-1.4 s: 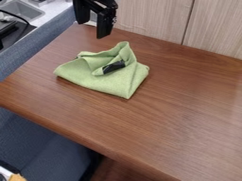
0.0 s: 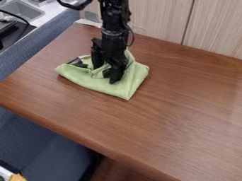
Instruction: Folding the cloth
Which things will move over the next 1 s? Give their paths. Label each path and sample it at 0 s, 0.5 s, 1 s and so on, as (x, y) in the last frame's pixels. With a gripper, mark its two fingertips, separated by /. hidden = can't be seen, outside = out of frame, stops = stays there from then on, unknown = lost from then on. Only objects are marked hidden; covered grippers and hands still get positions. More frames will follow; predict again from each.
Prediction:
green cloth with black tape: (107, 74) (115, 82) (129, 93)
black robot gripper: (98, 68)/(115, 82) (106, 76)/(123, 91) (120, 90)/(136, 109)

